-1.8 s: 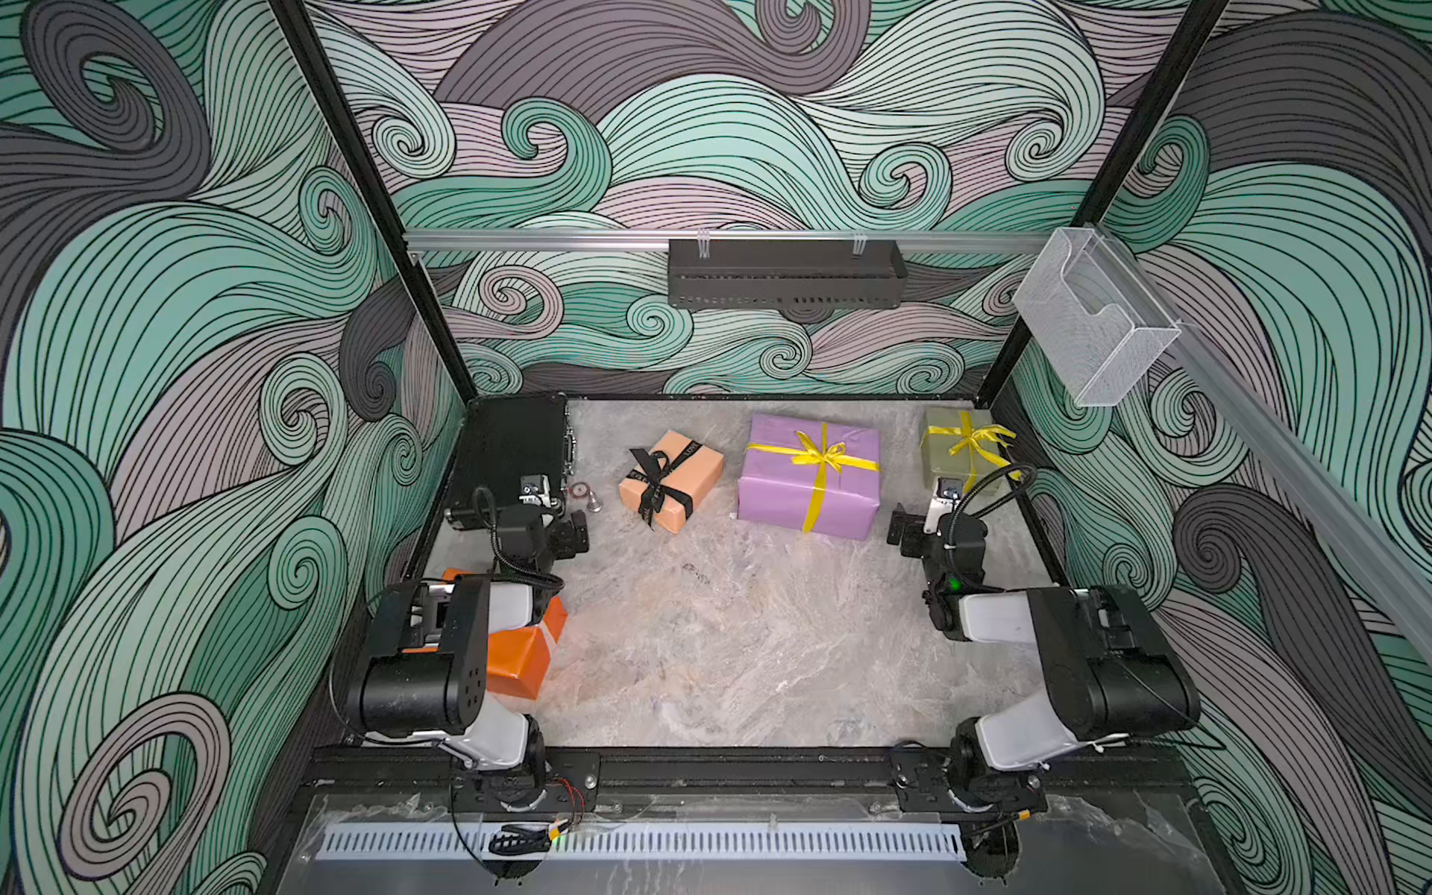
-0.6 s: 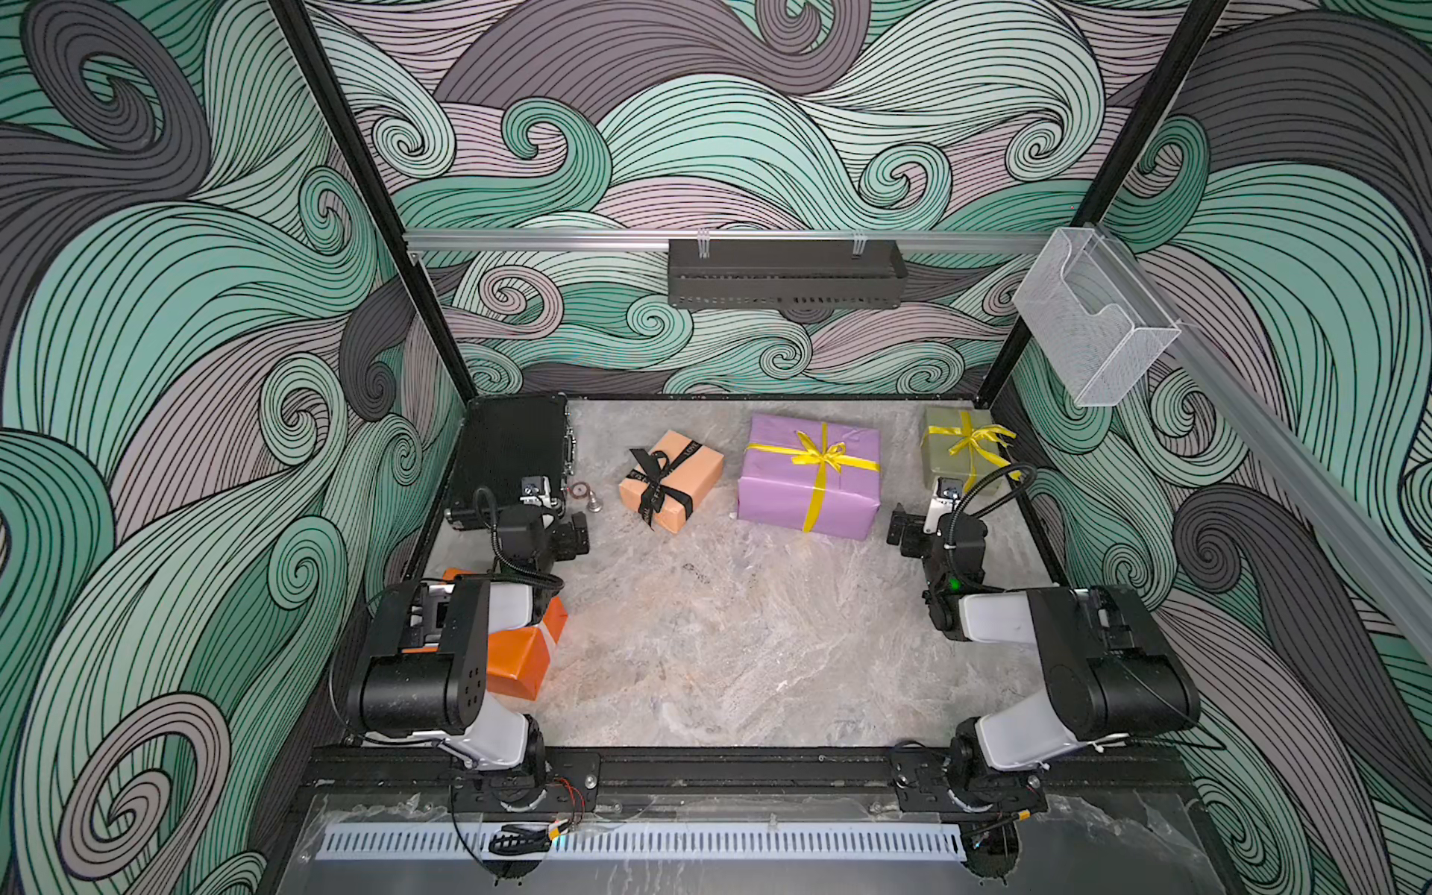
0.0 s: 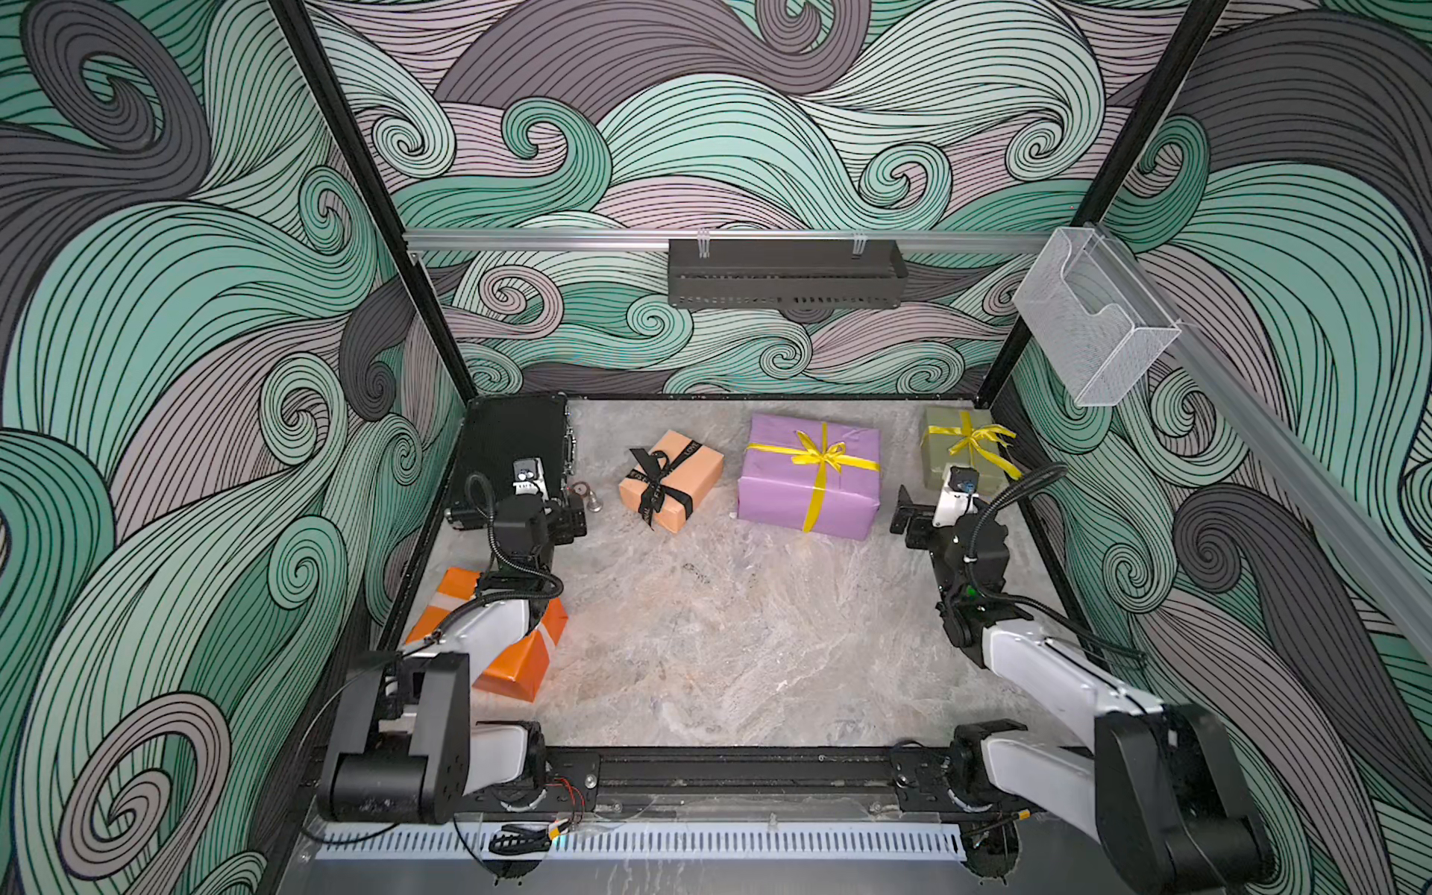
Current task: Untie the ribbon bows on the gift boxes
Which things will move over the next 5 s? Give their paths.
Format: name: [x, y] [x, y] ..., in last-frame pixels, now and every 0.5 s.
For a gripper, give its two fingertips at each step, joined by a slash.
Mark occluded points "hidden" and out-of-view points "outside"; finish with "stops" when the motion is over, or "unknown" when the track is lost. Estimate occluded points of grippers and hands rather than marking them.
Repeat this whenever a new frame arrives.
robot's left gripper: [516, 501]/[572, 494] [544, 450]/[592, 428] [639, 461]/[685, 447] [651, 516]/[700, 505] [633, 500]/[668, 487] [639, 496]/[668, 494] [641, 491]/[672, 494] [629, 469]/[676, 471] [627, 448]/[670, 439] [636, 454]/[667, 428] [646, 479]/[671, 447]
robot's right gripper: [902, 488]/[961, 493] [927, 505]/[973, 526] [865, 538]/[899, 550] [723, 579]/[760, 557] [720, 588]/[757, 564] [718, 584]/[754, 559] [716, 585]/[752, 560] [715, 586]/[750, 560] [721, 554]/[757, 548] [677, 507]/[702, 520] [678, 486]/[703, 502]

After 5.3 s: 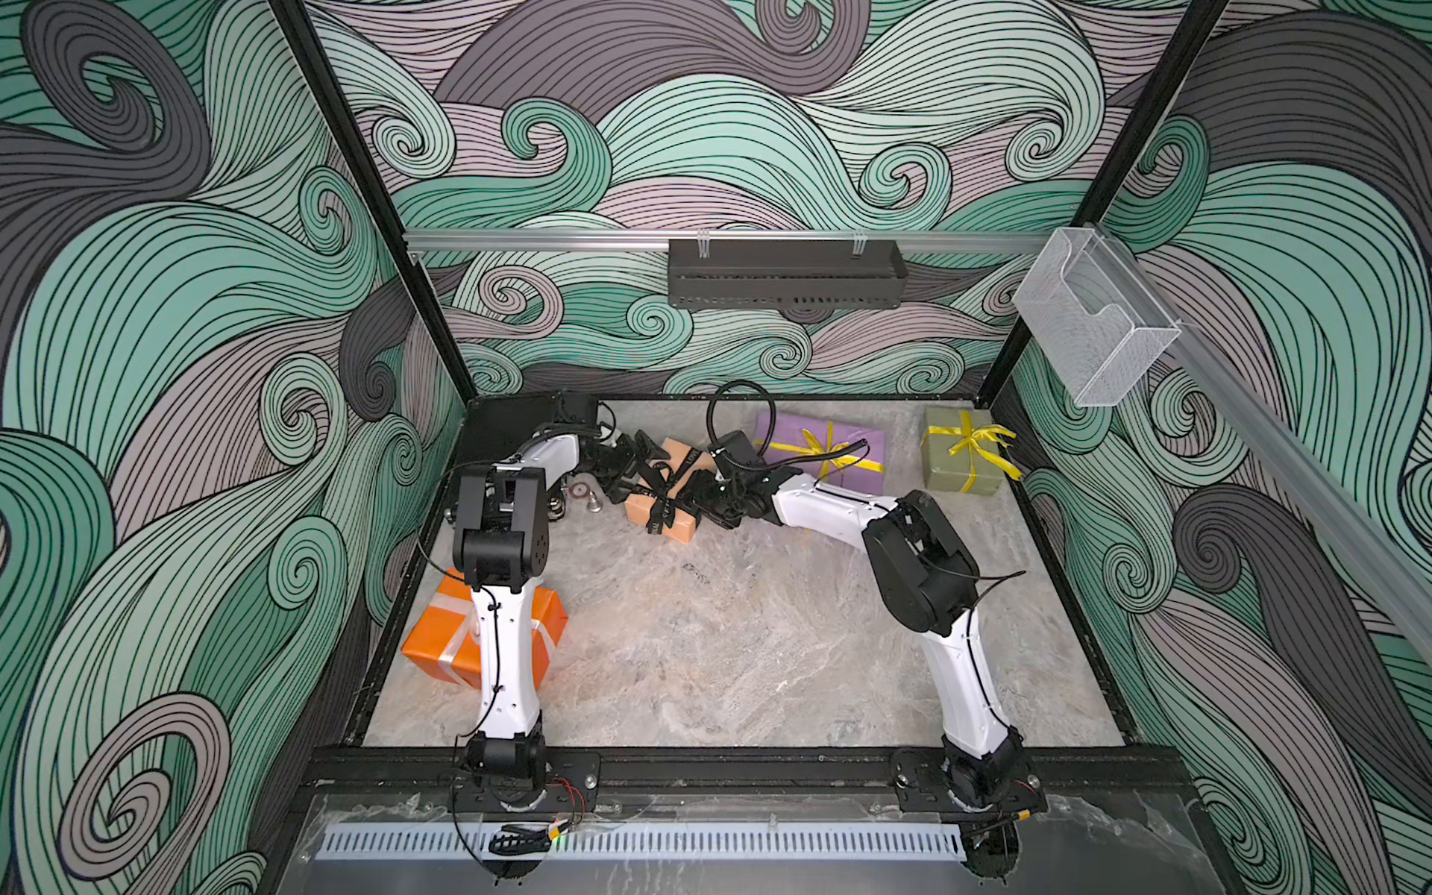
peach gift box: [671, 490] [692, 536] [703, 577] [705, 577] [705, 577] [705, 577] [705, 577] [705, 577] [705, 577] [718, 568] [733, 566]
black ribbon: [665, 492] [688, 543] [701, 588] [703, 586] [703, 586] [701, 586] [700, 586] [702, 586] [703, 586] [717, 575] [735, 574]
robot's left gripper: [646, 491]/[671, 457] [660, 553]/[690, 519] [666, 593]/[701, 560] [643, 556]/[689, 540] [633, 592]/[678, 587] [643, 590]/[669, 572] [646, 572]/[666, 549] [661, 562]/[665, 556] [660, 564]/[661, 562] [717, 527]/[718, 526] [769, 524]/[771, 523]
robot's right gripper: [678, 496]/[702, 510] [702, 550]/[730, 558] [715, 596]/[748, 594] [769, 590]/[809, 582] [775, 580]/[810, 572] [764, 585]/[797, 575] [757, 587]/[788, 576] [757, 588]/[788, 577] [756, 587]/[787, 576] [765, 578]/[797, 571] [797, 567]/[828, 565]

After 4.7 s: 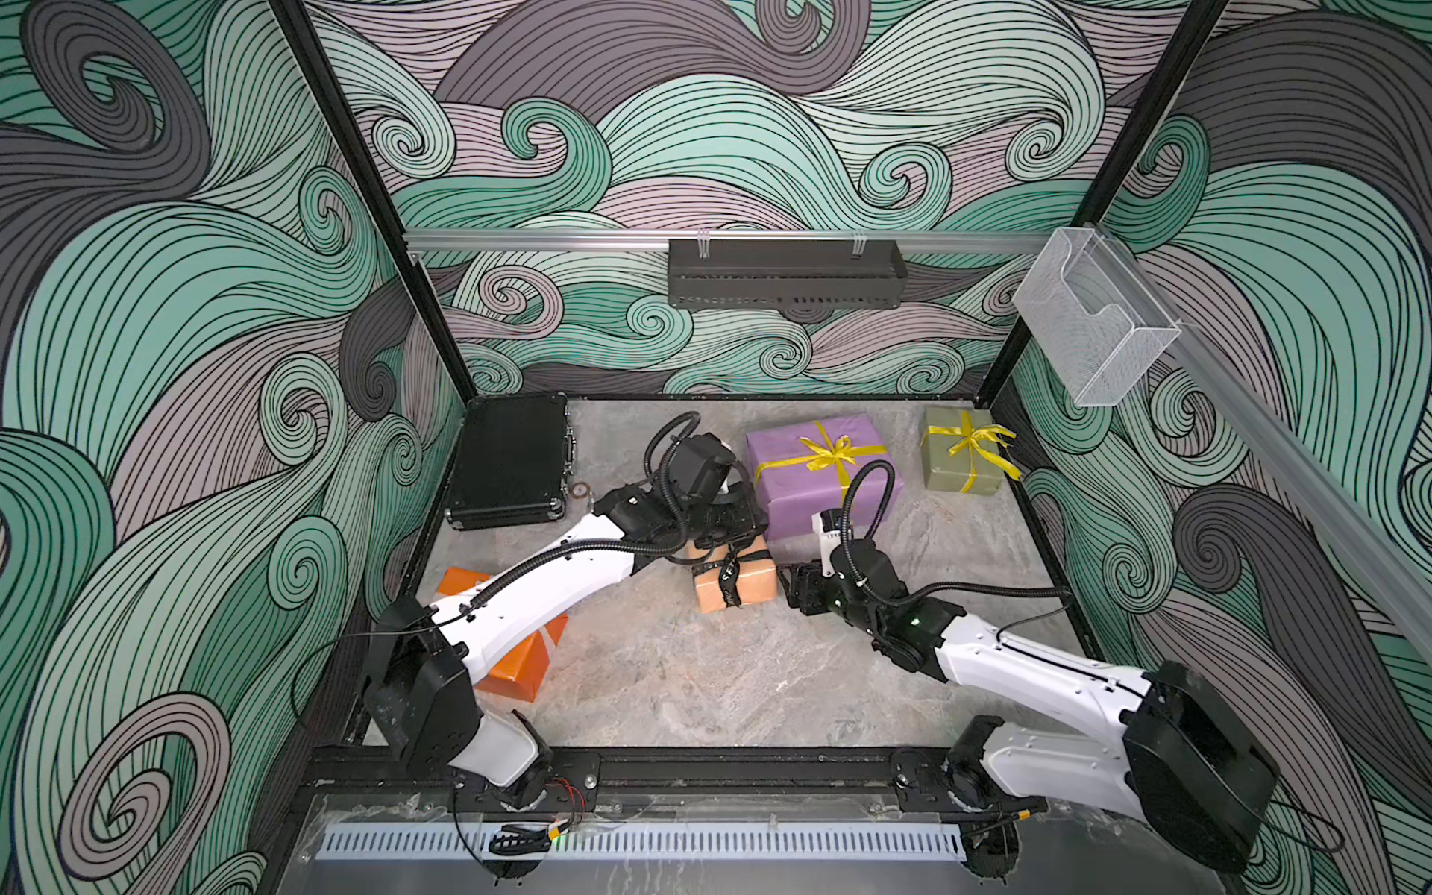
robot's left gripper: [759, 515]/[760, 515] [765, 525]/[767, 524] [751, 545]/[752, 545] [749, 538]/[750, 538] [726, 510]/[728, 510] [685, 486]/[687, 486] [651, 510]/[653, 509] [621, 563]/[672, 555] [678, 553]/[730, 574] [726, 532]/[763, 563] [718, 529]/[752, 560]
robot's right gripper: [778, 569]/[810, 565] [792, 569]/[817, 568] [775, 570]/[777, 570] [758, 582]/[758, 582] [753, 575]/[753, 575] [753, 574]/[754, 575] [751, 574]/[754, 575] [747, 573]/[755, 575] [748, 577]/[769, 579] [834, 557]/[866, 567] [829, 566]/[864, 578]

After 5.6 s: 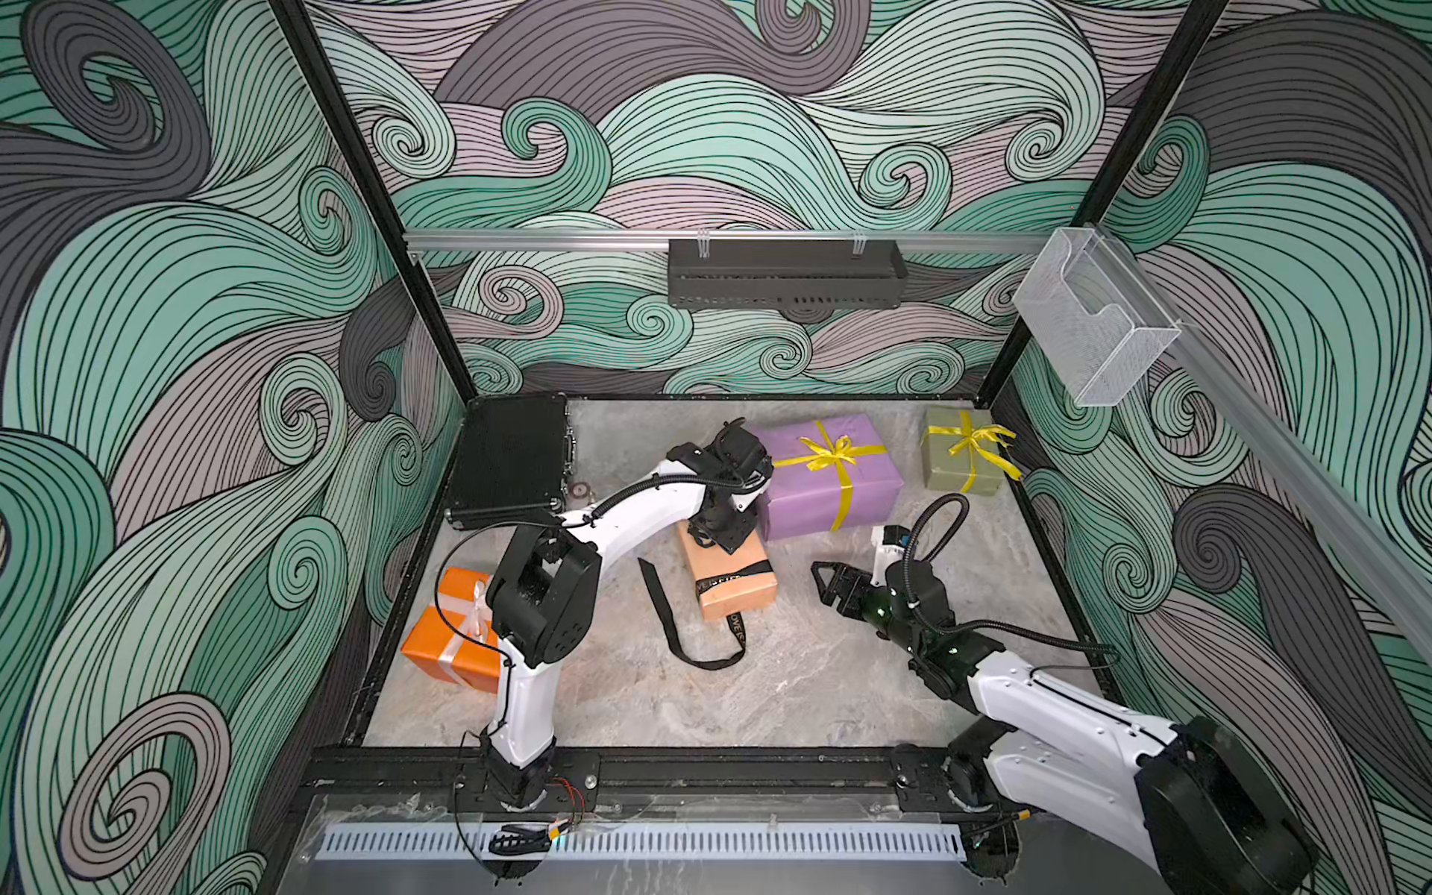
robot's left gripper: [719, 527]/[741, 544] [721, 527]/[741, 543] [719, 527]/[732, 536] [725, 531]/[726, 532] [711, 477]/[713, 478] [702, 448]/[703, 448] [674, 457]/[719, 440] [702, 493]/[761, 504] [631, 575]/[685, 607] [617, 560]/[674, 589] [589, 546]/[651, 566]
robot's right gripper: [814, 566]/[847, 576] [806, 568]/[839, 577] [804, 567]/[836, 575] [804, 567]/[836, 575] [804, 567]/[836, 576] [800, 564]/[833, 573] [800, 563]/[833, 572] [822, 554]/[855, 563] [831, 554]/[862, 559] [762, 590]/[791, 571] [743, 619]/[760, 590]

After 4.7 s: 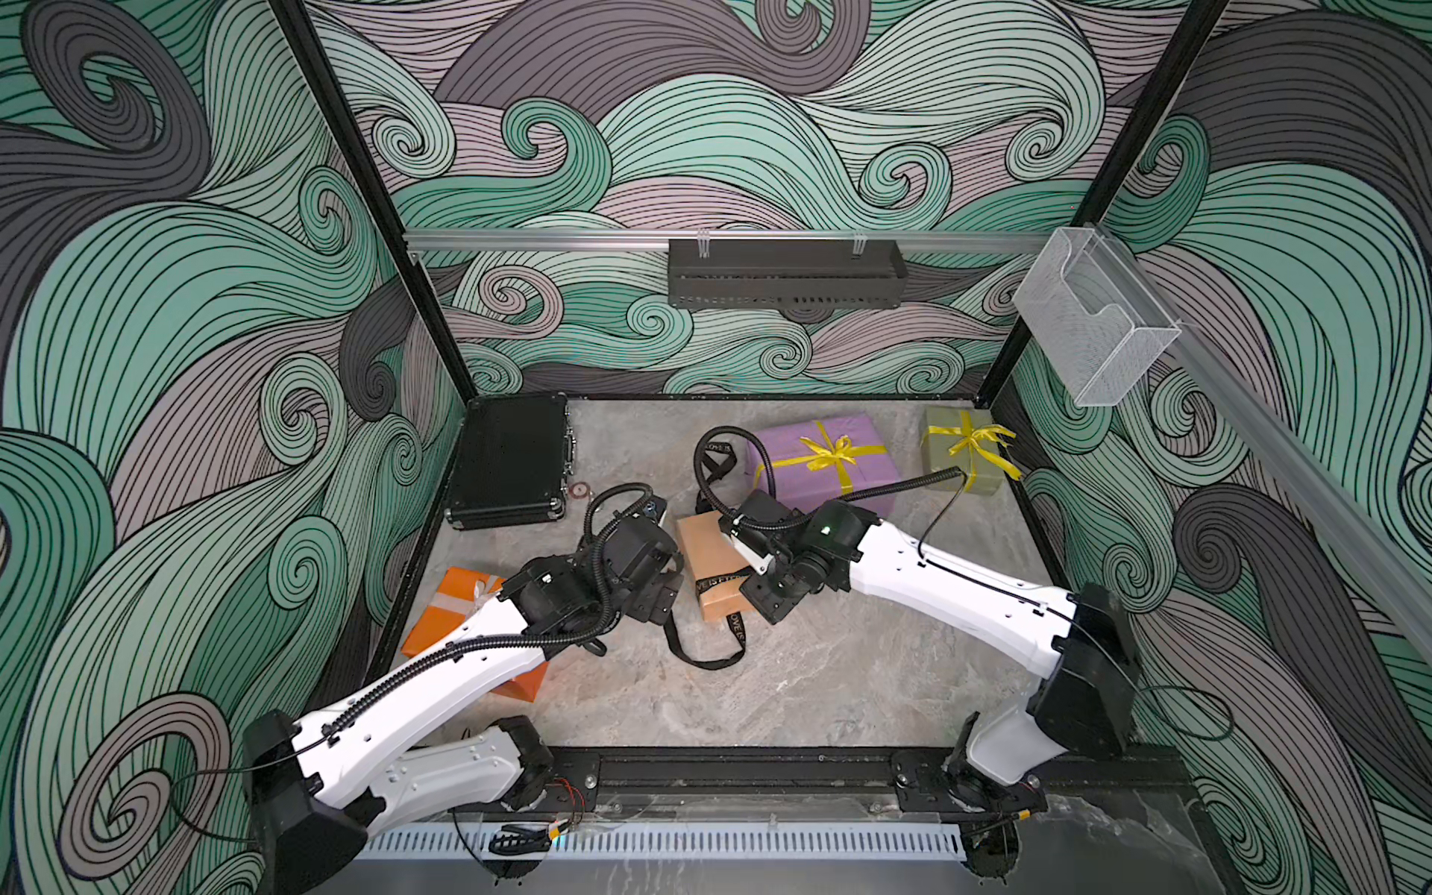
black ribbon: [712, 577] [712, 577] [712, 577] [712, 577] [713, 580] [711, 580] [702, 576] [694, 570] [697, 551] [704, 530] [717, 525]
robot's left gripper: [606, 553]/[665, 579] [577, 541]/[641, 557] [569, 538]/[635, 552] [570, 538]/[635, 552] [571, 538]/[636, 551] [570, 538]/[636, 551] [571, 538]/[637, 552] [572, 538]/[637, 552] [572, 538]/[638, 552] [579, 540]/[643, 555] [639, 576]/[677, 584]
robot's right gripper: [757, 604]/[782, 577] [721, 605]/[737, 575] [713, 591]/[729, 562] [712, 594]/[726, 568] [715, 592]/[727, 571] [723, 599]/[734, 583] [721, 589]/[721, 589] [698, 557]/[699, 556] [708, 545]/[708, 545] [696, 510]/[696, 509] [707, 524]/[707, 524]

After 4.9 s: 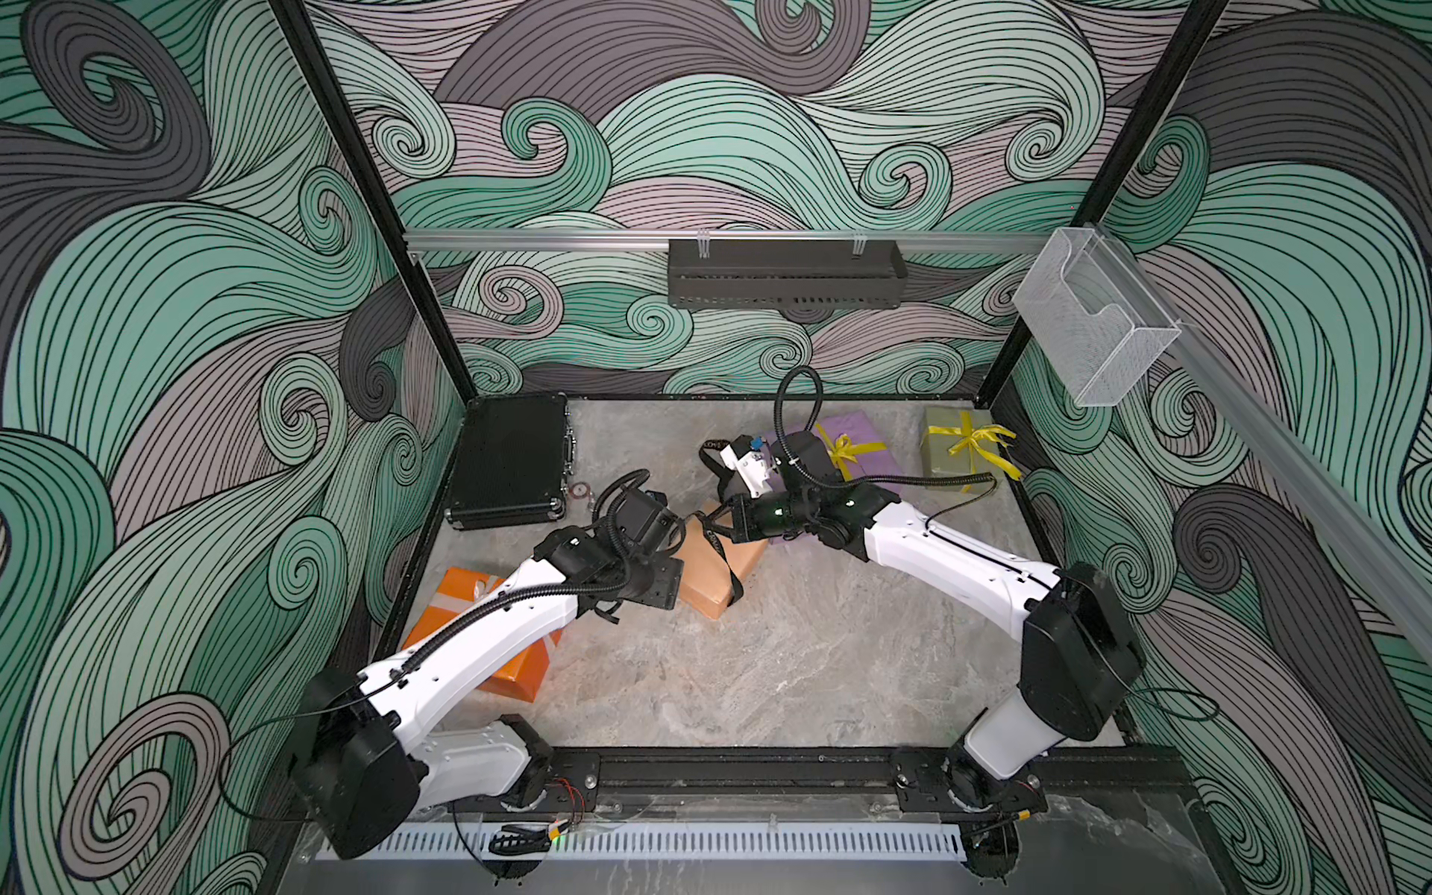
peach gift box: [716, 562] [718, 562] [709, 556] [707, 537] [698, 537] [705, 553] stops
black ribbon: [716, 528] [720, 508] [713, 495] [718, 470] [727, 454] [738, 454] [822, 425] [906, 395] [996, 396] [1065, 445] [1018, 533]
robot's left gripper: [635, 575]/[676, 584] [636, 572]/[669, 577] [620, 558]/[655, 562] [615, 555]/[650, 561] [616, 555]/[653, 562] [619, 559]/[658, 567] [619, 560]/[663, 570] [619, 562]/[671, 575] stops
robot's right gripper: [705, 523]/[705, 523] [708, 483]/[708, 483] [715, 450]/[715, 450] [728, 402]/[729, 402] [737, 359]/[738, 359] [748, 309]/[748, 309] [815, 260]/[816, 260] [1010, 233]/[1010, 233] [1159, 230]/[1159, 230] [1272, 246]/[1274, 247] [1089, 331]/[1089, 332]

